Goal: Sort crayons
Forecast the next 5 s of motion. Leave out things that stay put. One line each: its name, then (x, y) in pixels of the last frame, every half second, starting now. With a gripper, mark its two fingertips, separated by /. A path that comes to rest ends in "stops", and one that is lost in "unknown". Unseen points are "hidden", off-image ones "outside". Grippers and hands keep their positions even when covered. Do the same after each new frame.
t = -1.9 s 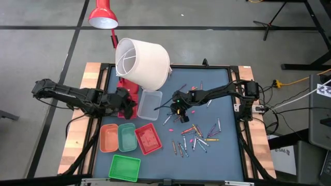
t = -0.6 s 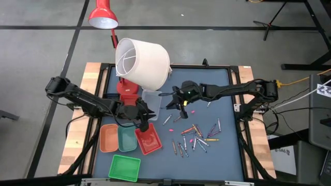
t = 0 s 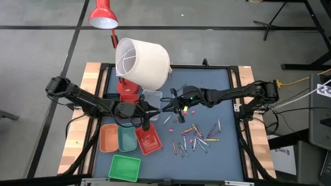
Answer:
dark purple crayon: (162, 110) (162, 110) (162, 110) (162, 110) (156, 111) (139, 112) (127, 111) (125, 111) (126, 111) hidden hidden
robot's left gripper: (160, 110)/(160, 113) (160, 110)/(161, 113) (161, 110)/(161, 112) (161, 110)/(161, 110) (155, 111)/(155, 111) (134, 110)/(134, 110) (122, 112)/(122, 112) (122, 112)/(123, 112) (123, 108)/(124, 109) (125, 107)/(127, 109) (133, 109)/(134, 111)
robot's right gripper: (163, 111)/(163, 110) (163, 110)/(162, 110) (163, 110)/(162, 110) (163, 111)/(162, 109) (169, 116)/(168, 111) (174, 117)/(173, 113) (174, 117)/(173, 113) (174, 118)/(173, 113) (179, 119)/(178, 114) (181, 123)/(180, 118) (185, 135)/(183, 130)

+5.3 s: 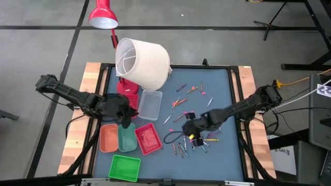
purple crayon with gray wrapper: hidden hidden (188, 133) (188, 133) (188, 133) (188, 133) (188, 133) (188, 133) (185, 133) (173, 131) (160, 129)
robot's left gripper: (138, 111)/(139, 114) (141, 119)/(141, 122) (147, 125)/(148, 128) (152, 128)/(153, 131) (152, 128)/(153, 131) (152, 128)/(153, 130) (152, 128)/(153, 130) (152, 128)/(153, 130) (152, 128)/(153, 130) (151, 132)/(151, 135) (155, 130)/(155, 133)
robot's right gripper: (187, 135)/(186, 130) (191, 134)/(191, 130) (192, 135)/(191, 130) (192, 134)/(191, 130) (192, 134)/(192, 131) (192, 134)/(191, 131) (191, 133)/(191, 130) (190, 132)/(190, 131) (186, 132)/(186, 131) (175, 129)/(175, 128) (161, 129)/(161, 128)

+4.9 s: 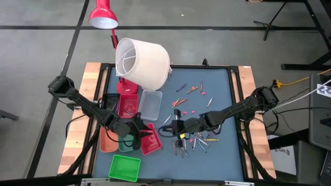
purple crayon with gray wrapper: (161, 129) (157, 129) (157, 129) (153, 126) (149, 124) (139, 117) (131, 112) (129, 110) stops
robot's left gripper: (153, 130)/(153, 134) (157, 126)/(157, 130) (157, 126)/(157, 130) (157, 128)/(157, 128) (154, 126)/(154, 127) (139, 116)/(139, 116) (127, 106)/(127, 106) stops
robot's right gripper: (162, 130)/(162, 129) (160, 129)/(160, 128) (160, 129)/(160, 128) (160, 129)/(160, 128) (166, 135)/(165, 130) (175, 138)/(174, 133) (175, 138)/(174, 133) (176, 142)/(175, 137) (185, 147)/(183, 143) (197, 152)/(197, 147) (203, 154)/(204, 149)

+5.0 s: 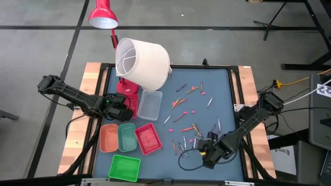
teal crayon: hidden hidden hidden hidden hidden (195, 148) hidden (164, 130) (155, 118) (152, 115) (150, 114)
robot's left gripper: (126, 105)/(127, 106) (126, 105)/(128, 107) (126, 105)/(129, 107) (130, 106)/(132, 108) (140, 109)/(142, 112) (143, 113)/(144, 117) (143, 117)/(143, 121) (150, 122)/(150, 126) (154, 125)/(154, 129) stops
robot's right gripper: (203, 154)/(204, 149) (203, 151)/(204, 147) (203, 150)/(205, 146) (203, 149)/(204, 147) (203, 149)/(203, 148) (198, 150)/(199, 149) (184, 136)/(185, 135) (162, 130)/(162, 129) (157, 114)/(158, 113) (156, 110)/(156, 109) (154, 110)/(155, 108)

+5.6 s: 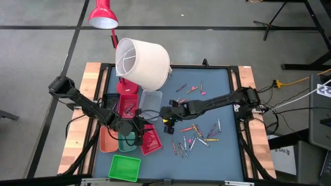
teal crayon: (184, 150) hidden (184, 150) (184, 150) (183, 150) (182, 149) (182, 149) (181, 149) (180, 149) (180, 149) (175, 140)
red crayon: (174, 147) (174, 147) (174, 147) (174, 147) (174, 147) (174, 147) (174, 147) (174, 148) (171, 150) (165, 153) (165, 152)
red crayon: (180, 150) hidden (180, 150) (180, 150) (180, 150) (180, 150) (179, 151) (178, 152) (176, 153) (172, 156) (170, 157)
robot's right gripper: (164, 123)/(164, 119) (178, 145)/(179, 140) (185, 153)/(186, 148) (186, 155)/(188, 151) (186, 155)/(187, 151) (186, 155)/(187, 150) (186, 155)/(187, 150) (185, 154)/(187, 150) (186, 151)/(186, 151) (185, 150)/(186, 149) (180, 142)/(180, 141)

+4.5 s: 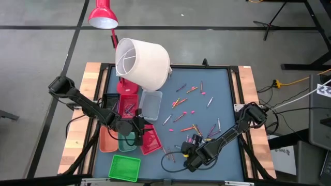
teal crayon: (180, 149) (175, 140) (163, 125) (156, 110) (156, 105) (154, 107) (147, 113) stops
robot's left gripper: (154, 125)/(154, 129) (154, 125)/(154, 129) (154, 125)/(154, 129) (154, 125)/(154, 129) (154, 125)/(154, 129) (154, 125)/(154, 129) (156, 130)/(156, 134) (156, 130)/(155, 134) (156, 130)/(156, 134) (163, 136)/(162, 141) (178, 152)/(176, 156)
robot's right gripper: (185, 150)/(186, 149) (180, 142)/(180, 141) (166, 125)/(166, 124) (158, 109)/(158, 108) (157, 106)/(157, 106) (155, 109)/(157, 106) (158, 125)/(159, 120) (173, 152)/(172, 147) (178, 162)/(177, 157) (178, 162)/(178, 157) (191, 150)/(191, 145)

